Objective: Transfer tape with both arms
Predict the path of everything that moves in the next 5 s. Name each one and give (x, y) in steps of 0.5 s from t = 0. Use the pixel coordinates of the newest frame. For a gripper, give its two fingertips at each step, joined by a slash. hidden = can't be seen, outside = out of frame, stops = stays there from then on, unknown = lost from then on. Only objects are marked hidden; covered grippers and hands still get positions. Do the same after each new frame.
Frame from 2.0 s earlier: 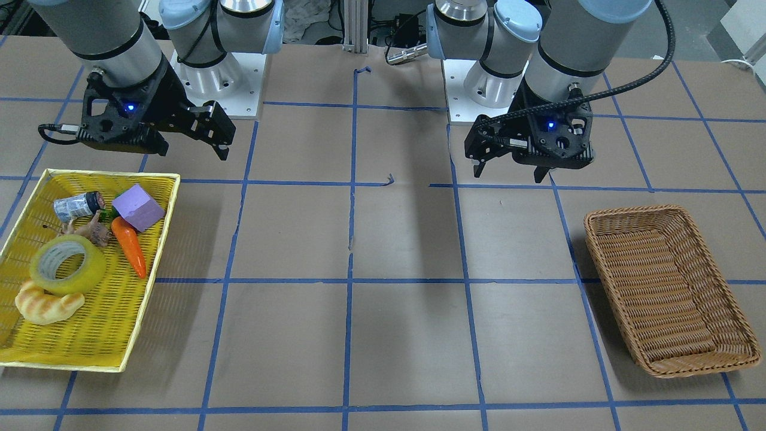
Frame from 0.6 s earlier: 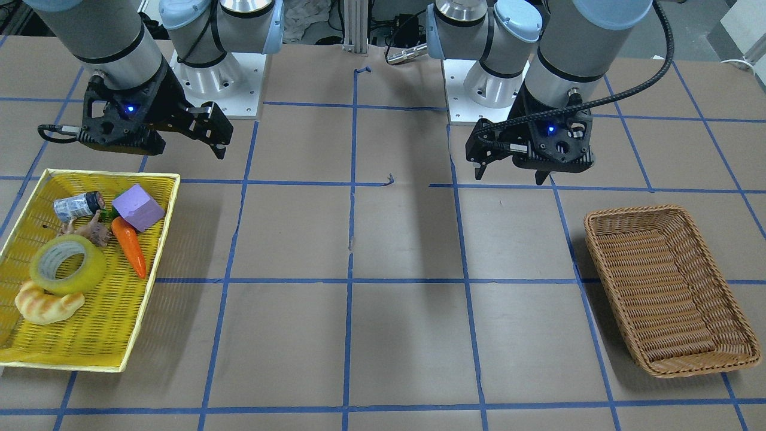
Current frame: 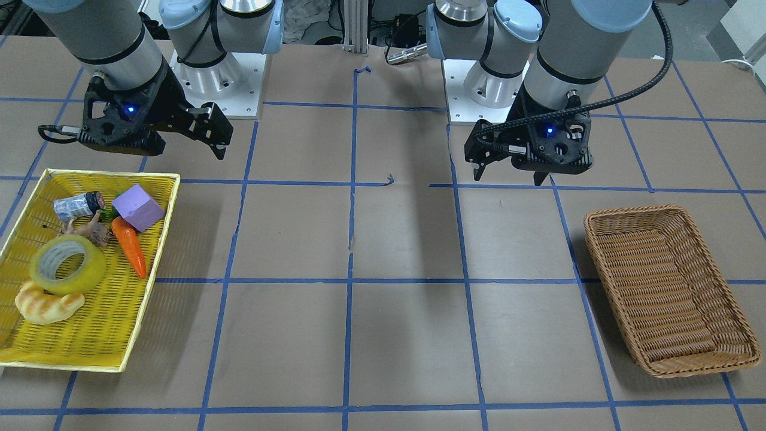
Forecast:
yellow tape roll: (68, 265) (68, 265) (68, 265) (68, 265) (68, 265) (67, 264) (60, 261) (107, 259) (226, 257) (332, 254) (365, 244)
robot's right gripper: (221, 155)/(166, 150) (219, 156)/(164, 151) (164, 177)/(107, 167) (75, 259)/(25, 243) (84, 285)/(41, 268) (100, 278)/(62, 260) (90, 272)/(80, 267) (78, 263)/(68, 259) (221, 265)/(213, 259) (360, 260)/(353, 253) (400, 243)/(393, 236)

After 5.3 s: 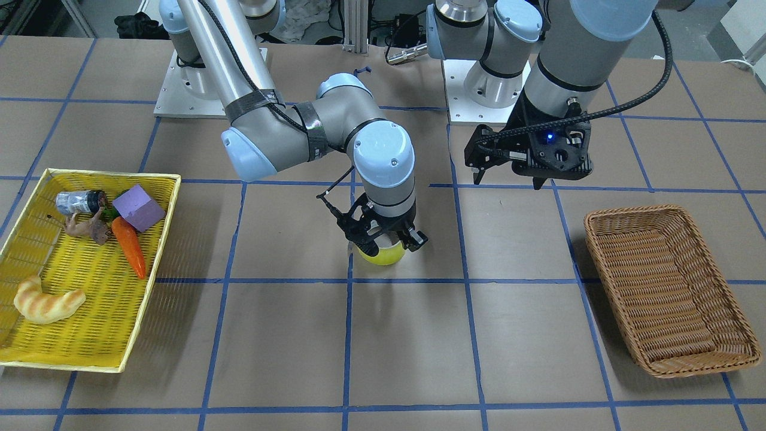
yellow tape roll: (383, 238) (383, 237) (383, 236) (383, 236) (383, 236) (383, 236) (387, 239) (418, 247) (522, 238) (604, 236) (642, 242)
robot's left gripper: (532, 185)/(478, 181) (530, 185)/(476, 181) (487, 184)/(437, 180) (448, 209)/(403, 204) (431, 231)/(390, 226) (421, 239)/(384, 235) (408, 241)/(396, 241) (437, 250)/(427, 250) (532, 243)/(521, 242) (653, 236)/(642, 234) (664, 256)/(654, 253)
robot's right gripper: (404, 242)/(392, 230) (342, 260)/(309, 232) (247, 253)/(200, 235) (206, 242)/(155, 229) (199, 233)/(147, 220) (198, 227)/(145, 214) (198, 214)/(144, 201) (202, 200)/(149, 186) stops

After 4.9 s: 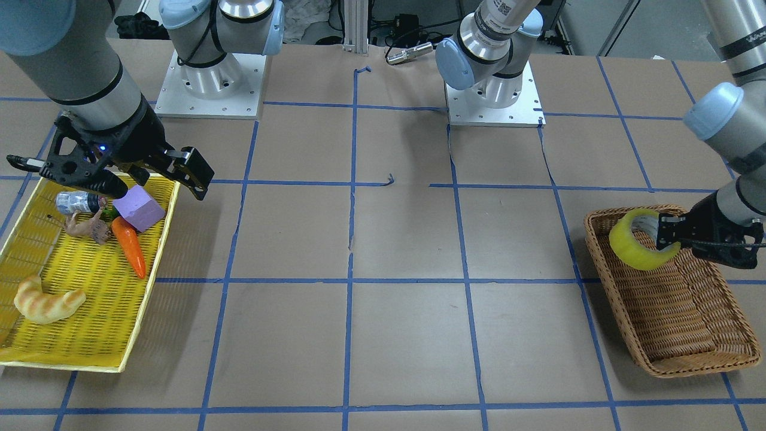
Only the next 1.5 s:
yellow tape roll: (643, 239) (641, 248) (639, 257) (637, 265)
robot's left gripper: (669, 247)/(659, 245) (667, 268)/(654, 265) (724, 269)/(672, 262) (664, 246)/(611, 246)
robot's right gripper: (202, 195)/(149, 182) (202, 196)/(149, 183) (202, 189)/(149, 176) (206, 175)/(151, 166)

